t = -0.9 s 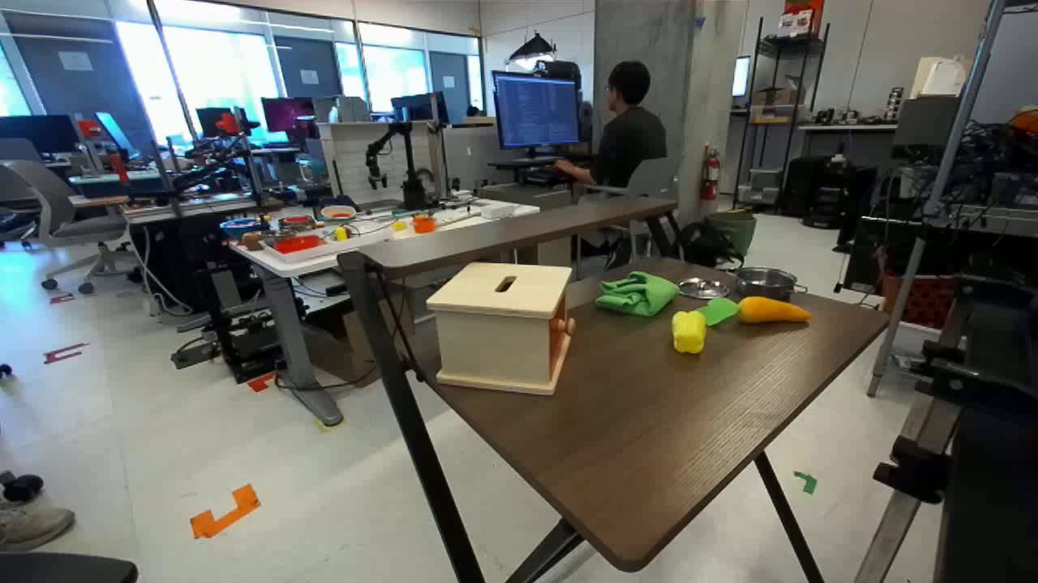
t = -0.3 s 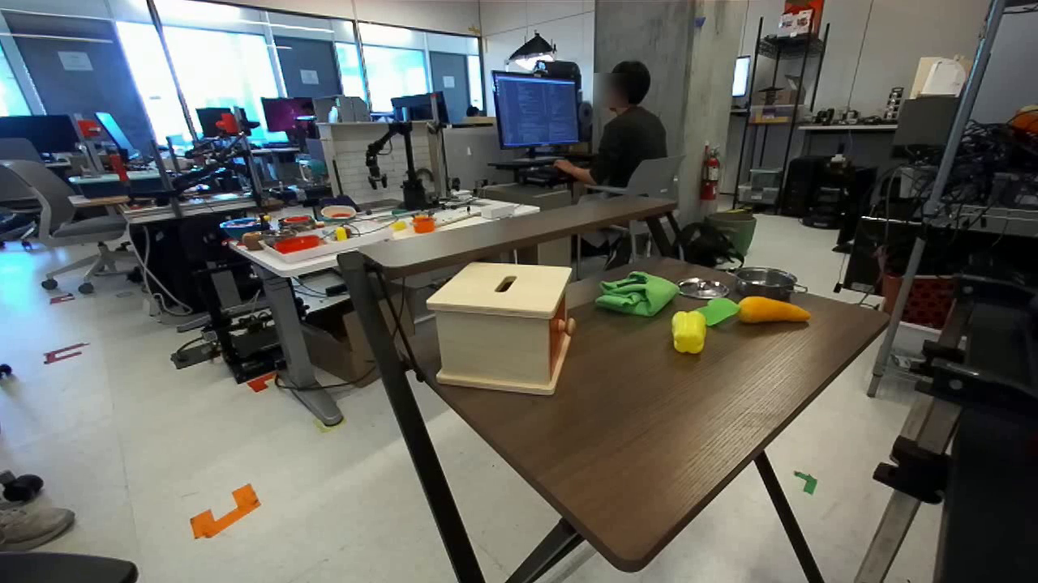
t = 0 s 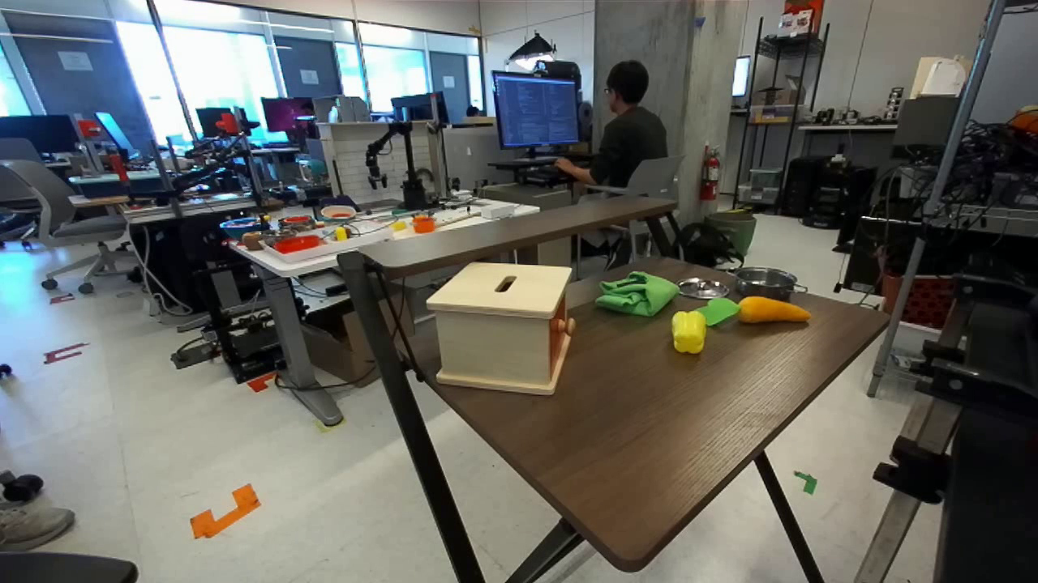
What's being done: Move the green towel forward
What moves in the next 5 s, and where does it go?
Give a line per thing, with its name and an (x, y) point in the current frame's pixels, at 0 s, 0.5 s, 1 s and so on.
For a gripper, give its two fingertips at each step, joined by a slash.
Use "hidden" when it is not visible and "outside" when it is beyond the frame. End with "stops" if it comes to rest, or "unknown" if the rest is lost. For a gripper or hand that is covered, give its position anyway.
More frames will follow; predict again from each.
green towel: (637, 293) (637, 293) (637, 293) (637, 293) (637, 293) (637, 293) (637, 293) (645, 300) (653, 308) (664, 318) (681, 334)
yellow toy pepper: (689, 332) (689, 332) (689, 332) (689, 332) (689, 332) (689, 332) (689, 332) (689, 332) (689, 332) (696, 340) (716, 361)
gripper: outside outside (920, 57)/(901, 46) (812, 162)/(775, 154) (747, 222)/(701, 216) (689, 255)/(642, 249) (663, 282)/(616, 278) (663, 300)/(616, 297) (674, 314)/(626, 315) (685, 334)/(637, 342) (708, 353)/(658, 369)

